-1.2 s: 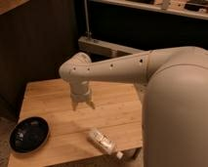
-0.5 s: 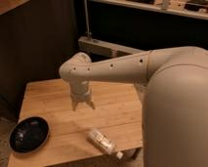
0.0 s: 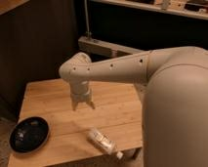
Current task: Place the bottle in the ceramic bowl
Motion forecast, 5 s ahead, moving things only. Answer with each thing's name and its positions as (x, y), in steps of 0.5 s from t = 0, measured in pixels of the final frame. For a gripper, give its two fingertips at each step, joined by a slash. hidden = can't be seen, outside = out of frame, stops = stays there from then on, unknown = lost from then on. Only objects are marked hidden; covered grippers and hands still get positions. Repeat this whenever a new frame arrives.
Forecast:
robot's right gripper: (73, 109)/(94, 107) (73, 109)/(94, 107) (73, 109)/(94, 107) (73, 111)/(93, 104) (75, 115)/(90, 101) (72, 116)/(87, 103) (78, 128)/(93, 114) (85, 139)/(100, 124) (86, 143)/(100, 128) (86, 142)/(98, 127) (86, 142)/(98, 127)

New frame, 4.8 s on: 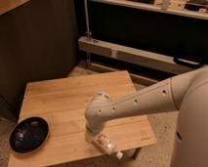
clear plastic bottle with white cap: (104, 143) (104, 143) (104, 143) (101, 139) (95, 132) (76, 114) (56, 98) (35, 101) (19, 109) (19, 113) (24, 117)
robot's right gripper: (85, 142)/(98, 127) (86, 142)/(98, 127) (86, 141)/(99, 127) (89, 137)/(94, 130) (84, 122)/(85, 121) (67, 101)/(68, 100) (47, 88)/(48, 88) (22, 91)/(23, 90) (1, 102)/(3, 100) outside/(8, 100) outside/(13, 105)

